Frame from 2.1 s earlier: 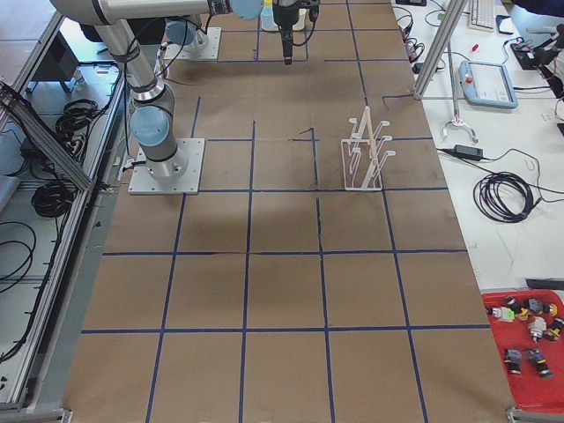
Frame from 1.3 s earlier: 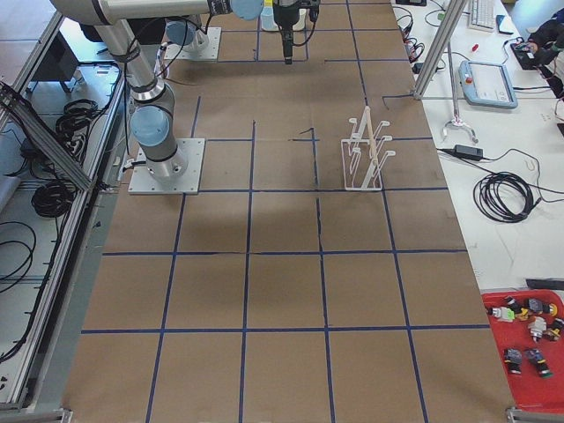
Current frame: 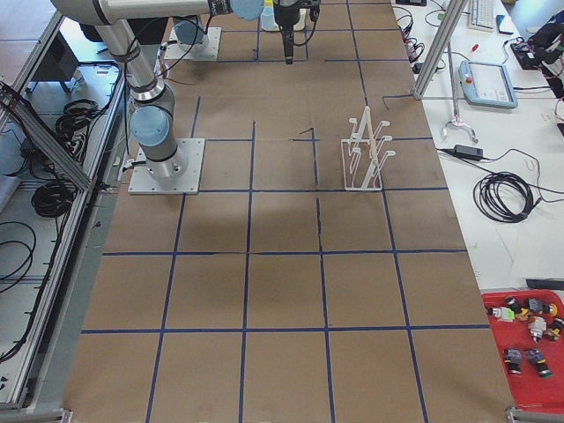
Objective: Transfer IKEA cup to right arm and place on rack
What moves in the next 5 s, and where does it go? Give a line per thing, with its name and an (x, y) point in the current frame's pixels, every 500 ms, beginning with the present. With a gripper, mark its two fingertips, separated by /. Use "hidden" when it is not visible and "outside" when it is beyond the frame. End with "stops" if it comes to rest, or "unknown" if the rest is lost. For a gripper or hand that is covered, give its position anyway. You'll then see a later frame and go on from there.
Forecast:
robot's left gripper: outside outside outside outside/(300, 2) (298, 3)/(298, 11) (297, 8)/(297, 17) (296, 13)/(296, 22) (296, 17)/(297, 22) (299, 16)/(299, 16) outside outside
robot's right gripper: (289, 47)/(289, 63) (289, 47)/(289, 64) (289, 48)/(289, 64) (295, 52)/(295, 69) (310, 56)/(310, 73) (323, 49)/(322, 69) (331, 40)/(327, 62) (344, 30)/(336, 54) (351, 20)/(342, 46) (348, 16)/(338, 42) (342, 10)/(333, 36)

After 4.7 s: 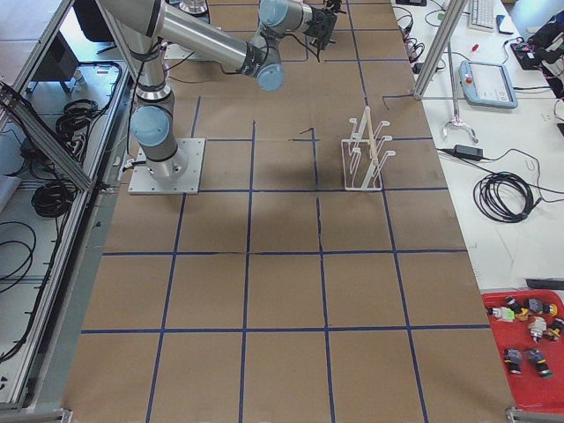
white cup: hidden hidden hidden hidden hidden (339, 3) (331, 13) (327, 18) stops
robot's left gripper: outside outside outside outside outside (326, 2)/(326, 2) (318, 14)/(318, 14) stops
robot's right gripper: (345, 16)/(335, 42) (342, 7)/(333, 33) (342, 9)/(332, 34) (337, 18)/(327, 42) (336, 22)/(322, 42) (336, 19)/(322, 38) (336, 15)/(322, 34) (337, 14)/(323, 33) (338, 11)/(324, 30) stops

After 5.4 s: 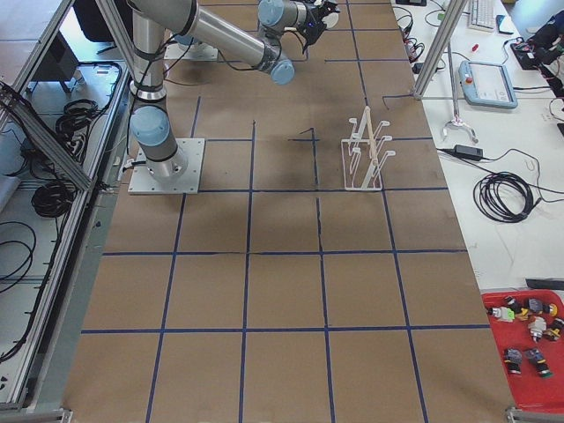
white cup: (329, 18) (329, 18) (329, 18) (329, 18) (329, 18) (338, 24) (350, 35) (368, 56) (386, 77) (398, 95) (393, 103)
robot's left gripper: (317, 14)/(317, 15) (318, 14)/(317, 14) (318, 14)/(317, 14) (322, 13)/(315, 15) (326, 8)/(310, 12) outside outside outside outside outside outside
robot's right gripper: (338, 13)/(327, 28) (338, 13)/(328, 27) (338, 13)/(328, 27) (338, 13)/(328, 26) (338, 12)/(328, 26) (341, 13)/(331, 27) (359, 27)/(349, 41) (378, 44)/(373, 64) (393, 67)/(394, 85) (407, 82)/(411, 98) (402, 96)/(406, 111)

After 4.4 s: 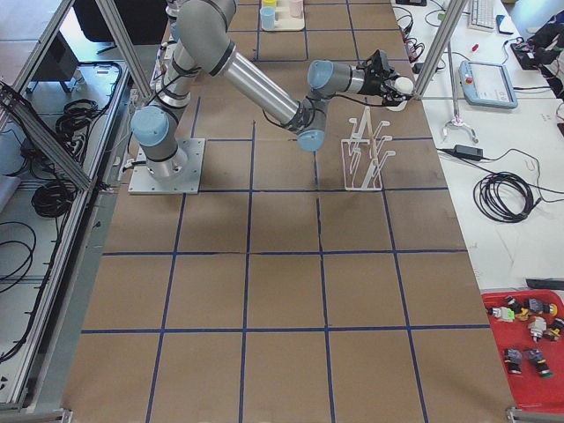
white cup: (399, 93) (395, 102) (390, 110) (385, 119) (382, 131) stops
robot's left gripper: outside outside outside outside outside (268, 5)/(267, 14) (267, 15)/(266, 24) (268, 15)/(267, 24) (267, 19)/(267, 23) (268, 19)/(268, 19) (275, 2)/(275, 2)
robot's right gripper: (406, 79)/(410, 95) (403, 93)/(408, 108) (397, 102)/(401, 118) (392, 102)/(396, 122) (393, 94)/(398, 116) (390, 58)/(397, 80) (361, 17)/(367, 42) (346, 4)/(345, 33) (339, 7)/(332, 35) (339, 13)/(331, 38) (339, 14)/(331, 38)

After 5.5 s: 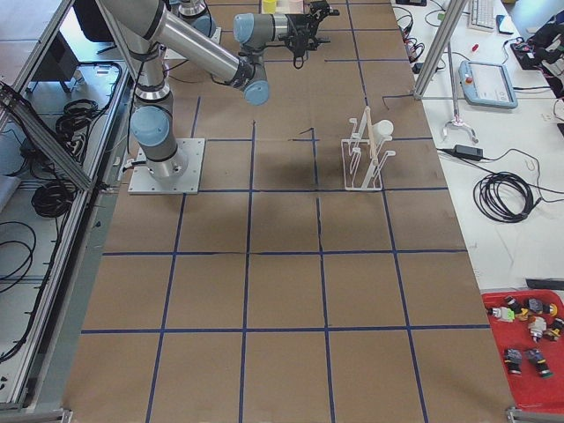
light blue cup: hidden hidden hidden hidden hidden (346, 2) (334, 10) stops
robot's left gripper: outside outside outside outside outside (336, 1)/(335, 1) (324, 12)/(324, 12) stops
robot's right gripper: (339, 15)/(331, 39) (339, 16)/(331, 40) (339, 15)/(330, 39) (338, 15)/(329, 38) (335, 17)/(325, 40) (333, 21)/(320, 42) (331, 17)/(318, 38) (330, 14)/(316, 34) (333, 8)/(319, 27) (341, 6)/(326, 25) (346, 6)/(332, 25)

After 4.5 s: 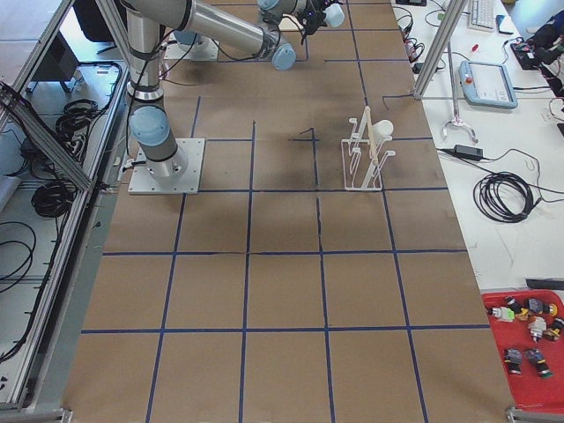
light blue cup: (332, 13) (333, 14) (334, 14) (335, 14) (335, 14) (335, 14) (340, 19) (355, 34) (370, 49) (386, 68) (406, 99)
robot's left gripper: (323, 14)/(323, 14) (323, 14)/(323, 14) (323, 14)/(323, 14) (324, 13)/(323, 14) (325, 13)/(322, 13) (329, 10)/(318, 13) (334, 0)/(317, 5) outside outside outside outside
robot's right gripper: (341, 6)/(326, 25) (346, 6)/(332, 25) (346, 7)/(332, 25) (345, 8)/(333, 25) (345, 10)/(334, 24) (345, 10)/(335, 23) (345, 9)/(335, 22) (353, 13)/(343, 27) (378, 35)/(369, 52) (401, 67)/(396, 86) (419, 90)/(421, 107)

